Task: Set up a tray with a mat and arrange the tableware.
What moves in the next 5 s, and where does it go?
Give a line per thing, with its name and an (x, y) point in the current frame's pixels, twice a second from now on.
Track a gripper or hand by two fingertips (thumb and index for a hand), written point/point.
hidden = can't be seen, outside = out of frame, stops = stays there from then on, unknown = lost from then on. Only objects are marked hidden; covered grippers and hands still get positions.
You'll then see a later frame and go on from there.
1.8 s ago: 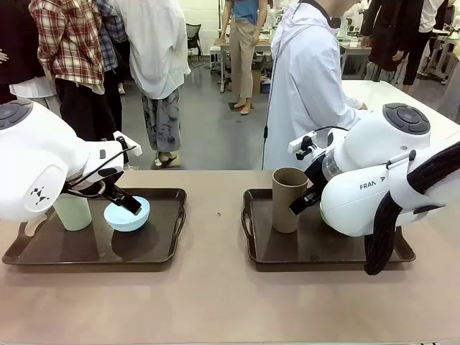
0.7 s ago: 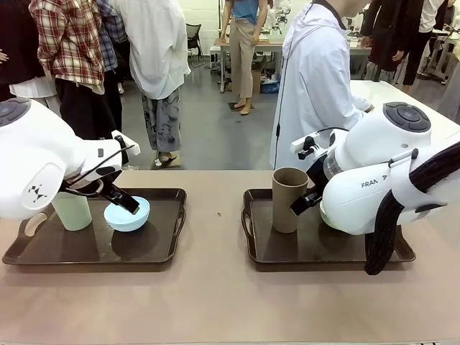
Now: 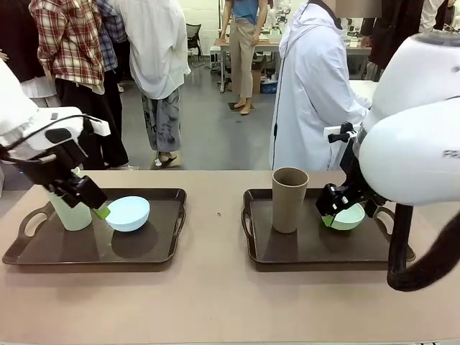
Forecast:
beige cloth mat: hidden hidden (369, 104) (363, 109) (353, 116) (318, 126) (271, 134) (220, 130) (176, 125) (145, 132) (126, 144)
hand on the left: outside outside (385, 107)/(390, 118) (371, 111)/(372, 121) (351, 118)/(347, 123) (305, 123)/(301, 128) (250, 123)/(247, 128) (207, 115)/(208, 118) (165, 109)/(169, 113) (131, 115)/(135, 119) (107, 128)/(111, 132)
hand on the right: outside (375, 95)/(384, 95) (365, 93)/(377, 94) (358, 97)/(369, 98) (349, 103)/(359, 105) (325, 114)/(332, 117) (291, 125)/(297, 131) (237, 128)/(243, 133) (192, 126)/(197, 131) (165, 130)/(169, 137) (149, 139)/(155, 147)
robot's left gripper: (115, 216)/(88, 204) (90, 194)/(63, 194) (23, 179)/(15, 194) (17, 196)/(14, 217) (10, 197)/(7, 218) stops
robot's right gripper: (368, 213)/(329, 221) (370, 198)/(338, 201) (427, 192)/(414, 179) outside outside/(456, 200) stops

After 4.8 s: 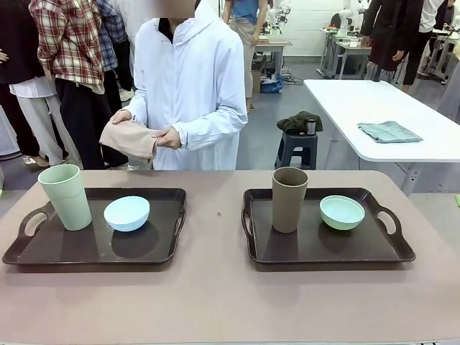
beige cloth mat: (129, 139) (120, 151) (111, 158) (105, 160) (103, 159) (108, 156) (116, 152) (124, 148) (138, 147) stops
hand on the left: (114, 122)/(118, 127) (97, 137)/(102, 140) (85, 144)/(88, 147) (76, 146)/(80, 149) (75, 145)/(79, 149) (83, 146)/(85, 150) (96, 149)/(96, 153) (109, 152)/(106, 155) (119, 143)/(117, 148) (120, 127)/(123, 123) (116, 122)/(122, 118)
hand on the right: (152, 136)/(157, 144) (144, 144)/(152, 152) (138, 149)/(147, 155) (134, 151)/(142, 157) (133, 149)/(141, 155) (135, 141)/(142, 149) (137, 131)/(143, 141) (140, 120)/(144, 132) (136, 116)/(140, 129) (126, 122)/(135, 130) (124, 122)/(134, 130)
robot's left gripper: (11, 198)/(8, 219) (11, 198)/(8, 219) (11, 198)/(8, 219) (11, 198)/(8, 219) (11, 198)/(8, 219) (12, 196)/(10, 213) (11, 192)/(16, 186) (10, 188)/(11, 165) (13, 208)/(18, 185) (13, 199)/(16, 176) (45, 182)/(56, 149)
robot's right gripper: outside/(459, 202) outside/(459, 202) outside/(459, 202) outside/(459, 202) outside/(459, 202) outside/(452, 193) (413, 168)/(389, 146) (318, 139)/(279, 127) (302, 136)/(262, 129) (301, 135)/(260, 129) (254, 139)/(215, 135)

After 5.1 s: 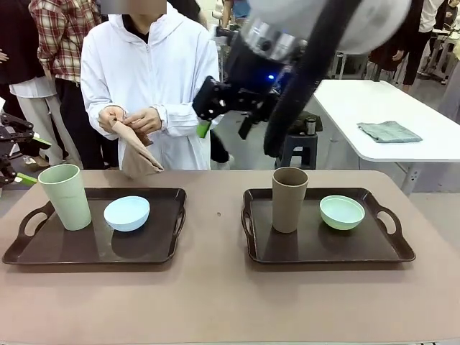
beige cloth mat: (137, 151) (136, 149) (135, 149) (136, 148) (133, 145) (130, 140) (126, 135) (120, 122) (121, 122) (124, 127) (125, 129)
hand on the left: (116, 121)/(121, 118) (125, 114)/(130, 110) (126, 116)/(131, 111) (125, 117)/(130, 112) (112, 114)/(117, 111) (96, 109)/(100, 112) (80, 104)/(80, 116) (72, 82)/(73, 93) (86, 84)/(86, 92) (105, 93)/(103, 99) (116, 96)/(114, 101)
hand on the right: (124, 121)/(134, 129) (127, 111)/(133, 124) (130, 114)/(135, 125) (133, 115)/(134, 123) (145, 116)/(146, 124) (162, 117)/(162, 125) (181, 117)/(182, 126) (183, 127)/(184, 134) (162, 116)/(164, 123) (136, 99)/(140, 105) (120, 89)/(124, 95)
robot's left gripper: (46, 182)/(58, 149) (26, 176)/(44, 147) (24, 172)/(42, 144) (24, 173)/(43, 145) (16, 188)/(42, 166) (29, 189)/(50, 168) (38, 198)/(58, 177) (38, 198)/(59, 178) (49, 208)/(69, 188) (61, 204)/(76, 182) (70, 213)/(86, 191)
robot's right gripper: (243, 136)/(205, 134) (215, 139)/(178, 140) (209, 138)/(172, 139) (210, 137)/(173, 138) (201, 159)/(165, 162) (185, 169)/(147, 173) (173, 176)/(136, 178) (172, 176)/(135, 177) (170, 193)/(134, 193) (169, 205)/(135, 206) (170, 208)/(137, 209)

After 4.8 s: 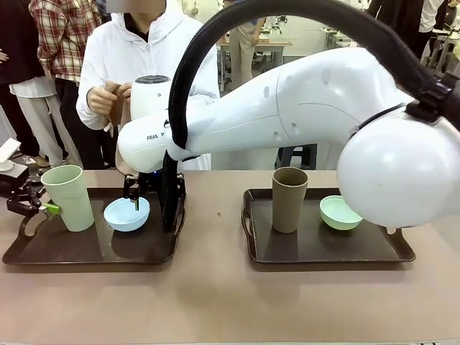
light green cup: (69, 198) (69, 197) (70, 196) (70, 196) (56, 182) (42, 168) (33, 159) stops
light blue bowl: (126, 213) (128, 213) (129, 213) (130, 212) (126, 193) (122, 174) (121, 169) stops
beige cloth mat: (126, 129) (123, 129) (121, 129) (119, 129) (121, 123) (123, 116) (120, 111) (116, 133) (113, 172) (106, 202) (96, 226)
hand on the left: (116, 98)/(114, 103) (115, 94)/(115, 99) (115, 90)/(116, 95) (114, 86)/(117, 91) (95, 82)/(97, 89) (77, 78)/(77, 87) (51, 53)/(53, 61) (33, 80)/(37, 89) (22, 146)/(24, 155) (16, 180)/(15, 192) (13, 192)/(8, 209)
hand on the right: (120, 89)/(125, 95) (120, 89)/(123, 96) (120, 89)/(120, 96) (119, 89)/(118, 97) (153, 97)/(151, 104) (187, 105)/(185, 110) outside outside (192, 183)/(189, 192) (187, 194)/(187, 204) (180, 212)/(184, 224)
robot's left gripper: (68, 210)/(83, 188) (81, 210)/(89, 199) (82, 210)/(89, 200) (74, 213)/(88, 196) (66, 211)/(81, 194) (51, 192)/(69, 173) (34, 178)/(54, 154) (39, 183)/(58, 159) stops
robot's right gripper: (170, 208)/(137, 208) (163, 211)/(142, 212) (157, 212)/(145, 213) (151, 212)/(149, 212) (151, 208)/(149, 208) (146, 176)/(145, 176) (152, 168)/(150, 168) stops

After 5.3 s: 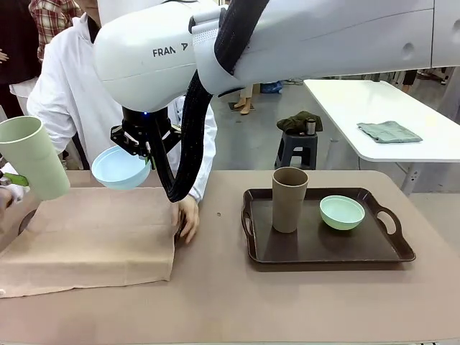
light green cup: (32, 157) (32, 157) (32, 157) (32, 157) (43, 165) (58, 172) (69, 177) (74, 183) (77, 186) (80, 189) (82, 192)
light blue bowl: (121, 167) (121, 167) (121, 167) (121, 167) (125, 175) (131, 188) (136, 200) (140, 206) (141, 209) (141, 212) (142, 214)
hand on the left: (11, 200)/(4, 219) (46, 188)/(43, 195) (63, 165)/(59, 173) outside outside outside outside outside outside outside outside
hand on the right: (175, 224)/(182, 236) (188, 189)/(189, 196) (195, 174)/(195, 183) (206, 170)/(208, 178) outside outside outside outside outside outside (242, 162)/(245, 168)
robot's left gripper: (38, 182)/(58, 158) (38, 182)/(58, 158) (38, 182)/(58, 158) (38, 182)/(58, 158) (46, 187)/(65, 164) (67, 195)/(82, 175) (76, 199)/(89, 180) (77, 201)/(91, 183) (78, 203)/(91, 186) (83, 207)/(96, 191) (85, 211)/(98, 193)
robot's right gripper: (152, 166)/(150, 166) (152, 166)/(150, 166) (152, 166)/(150, 166) (152, 166)/(150, 166) (155, 172)/(153, 172) (154, 187)/(152, 187) (160, 203)/(159, 203) (161, 205)/(160, 205) (161, 207)/(159, 208) (161, 212)/(159, 212) (175, 210)/(147, 212)

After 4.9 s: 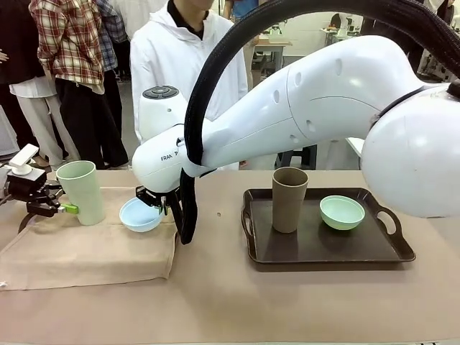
gray-green cloth mat: hidden (390, 132) (390, 132) (390, 132) (390, 132) (390, 132) (377, 129) (370, 127) hidden hidden (338, 131)
hand on the left: outside outside outside (326, 152)/(324, 160) (374, 114)/(372, 122) (385, 125)/(388, 127) (383, 111)/(383, 116) (382, 103)/(379, 110) outside outside outside
hand on the right: (241, 164)/(243, 170) (249, 155)/(251, 161) outside outside outside outside outside outside outside outside outside
robot's left gripper: (84, 212)/(98, 192) (73, 211)/(90, 191) (46, 207)/(61, 184) (23, 201)/(45, 173) (12, 179)/(33, 148) (13, 169)/(35, 145) (15, 173)/(36, 146) (21, 170)/(36, 145) (45, 155)/(32, 148) (28, 139)/(7, 143) (32, 141)/(11, 144)
robot's right gripper: (172, 211)/(150, 213) (169, 201)/(146, 203) (186, 188)/(155, 191) (195, 177)/(160, 178) (203, 166)/(164, 165) (203, 173)/(164, 171) (201, 170)/(163, 169) (206, 166)/(167, 165) (273, 141)/(238, 137) (353, 154)/(323, 147) (337, 153)/(307, 149)

